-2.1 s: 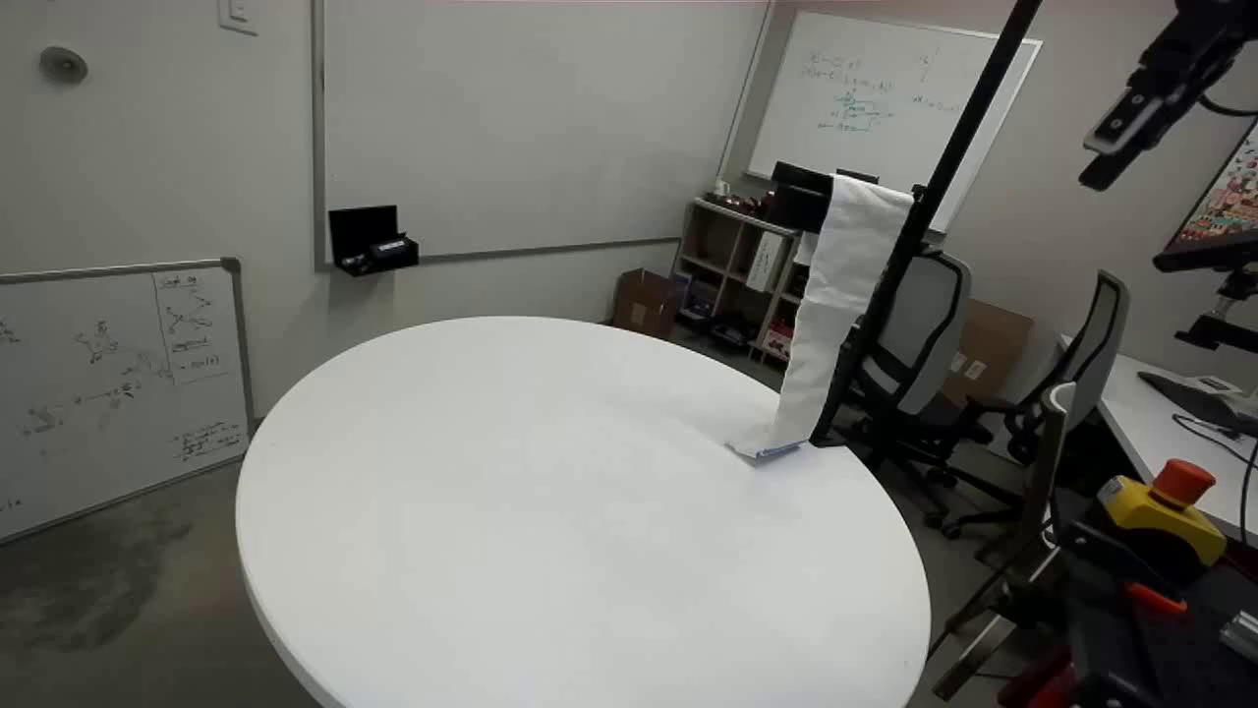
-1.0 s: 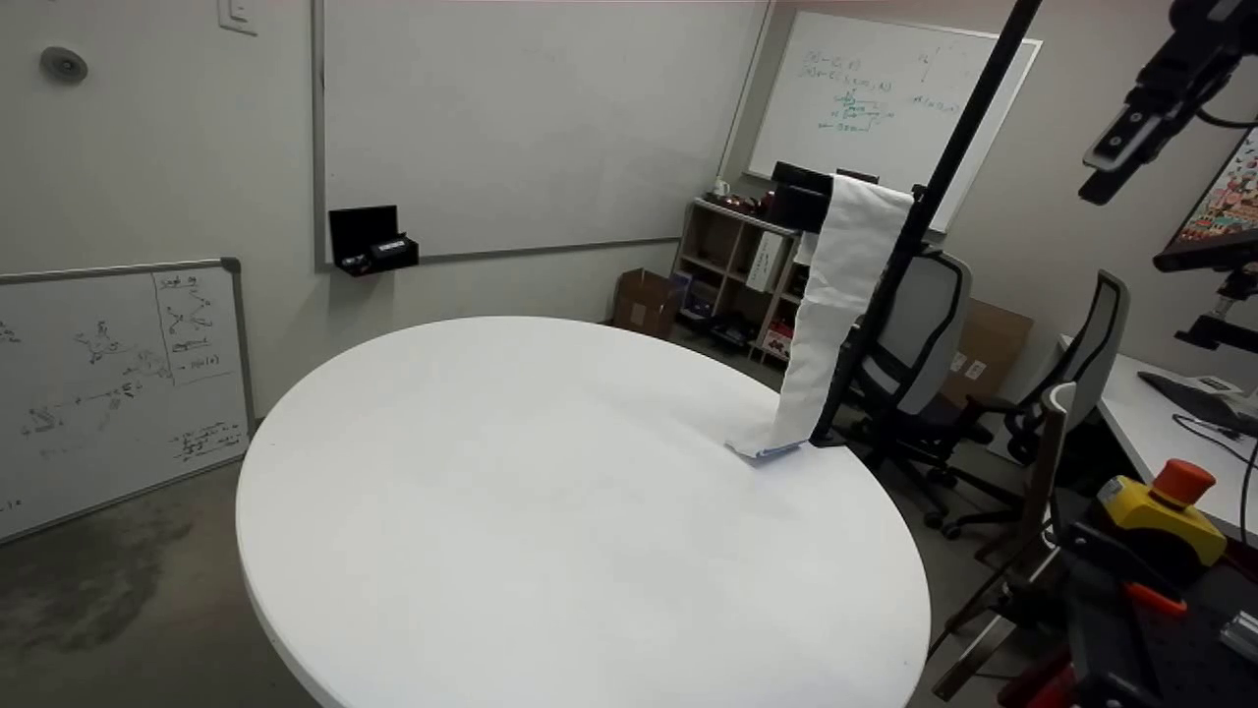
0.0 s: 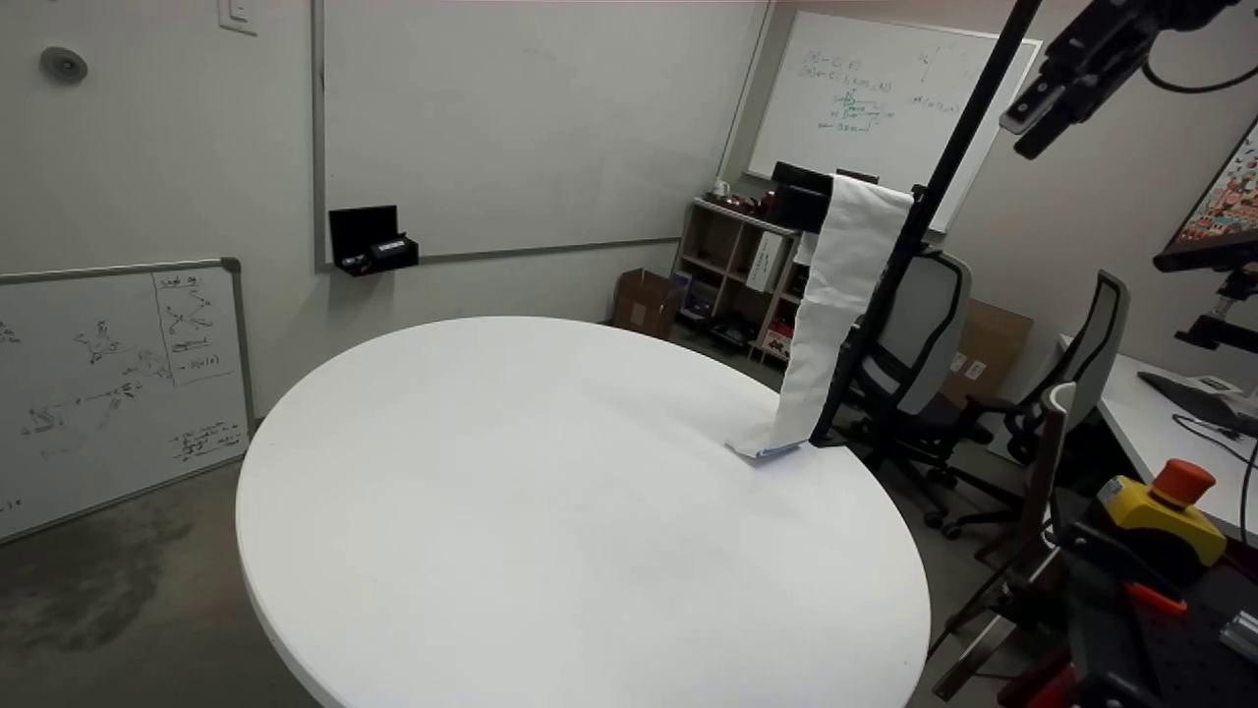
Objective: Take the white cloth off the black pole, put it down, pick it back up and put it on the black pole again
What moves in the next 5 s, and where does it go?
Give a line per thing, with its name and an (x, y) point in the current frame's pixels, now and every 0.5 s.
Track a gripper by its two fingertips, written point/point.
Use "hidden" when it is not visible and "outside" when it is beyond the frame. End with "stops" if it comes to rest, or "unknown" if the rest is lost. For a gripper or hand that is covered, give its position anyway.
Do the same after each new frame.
white cloth with blue stripes: (830, 305) (830, 305) (830, 305) (829, 305) (829, 305) (828, 305) (821, 300) (808, 290) (767, 264) (759, 278) (807, 349)
gripper: (1020, 153)/(1005, 130) (966, 170)/(934, 169) (925, 178)/(883, 182) (902, 183)/(856, 189) (882, 181)/(833, 186) (864, 187)/(833, 190) (844, 190)/(837, 190) (839, 181)/(833, 181) (815, 105)/(809, 102) (817, 103)/(812, 100) (850, 201)/(845, 199)

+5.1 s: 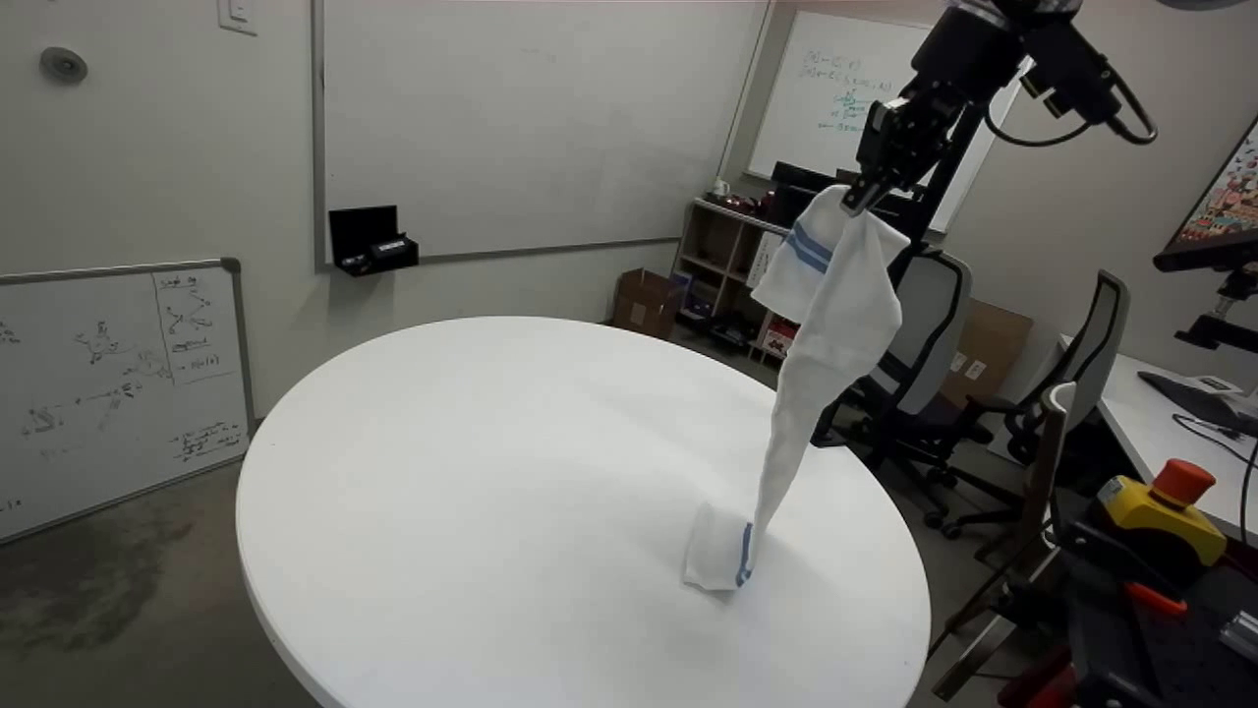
white cloth with blue stripes: (814, 358) (822, 433) (800, 473) (784, 496) (761, 523) (753, 537) stops
gripper: (852, 213)/(847, 212) (844, 290)/(840, 291) (824, 331)/(819, 333) (818, 375)/(813, 377) (804, 369)/(780, 380) (801, 355)/(756, 367) (804, 364)/(757, 370) (807, 364)/(761, 370) (810, 405)/(767, 420) (804, 444)/(763, 466) (790, 471)/(749, 498)

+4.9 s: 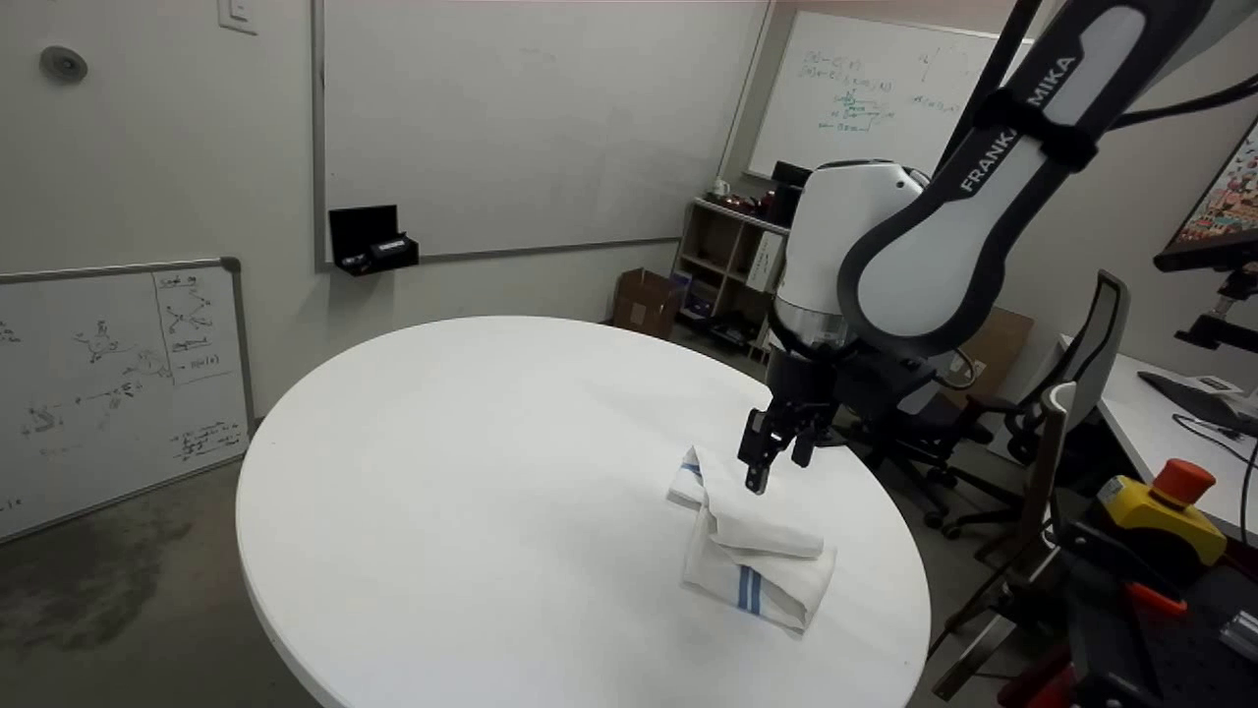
white cloth with blue stripes: (753, 537) (753, 537) (753, 537) (749, 532) (739, 517) (729, 502) (727, 471) (737, 413) (748, 336) (768, 250) (788, 152)
gripper: (797, 465)/(755, 491) (773, 481)/(732, 511) (760, 497)/(719, 529) (739, 517)/(717, 535) (726, 525)/(724, 526) (714, 476)/(712, 477) (734, 377)/(732, 378) (764, 311)/(762, 311) (782, 224)/(781, 225) (804, 123)/(802, 123) outside

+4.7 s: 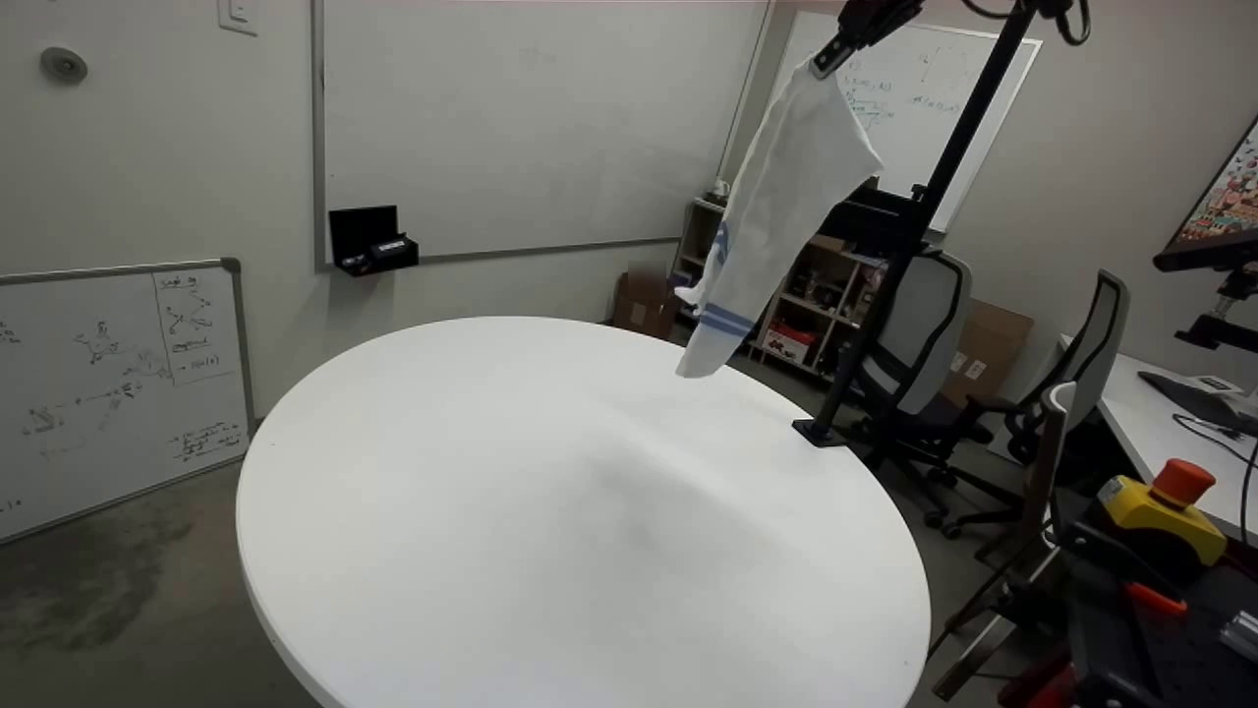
white cloth with blue stripes: (780, 207) (795, 105) (800, 66) (809, 42) (843, 47) (883, 76) (875, 111) (844, 148) (817, 176) (802, 206) (795, 220)
gripper: (818, 67)/(816, 67) outside outside outside outside outside outside (875, 11)/(873, 10) (825, 58)/(823, 57) (815, 86)/(805, 84) (827, 80)/(787, 74)

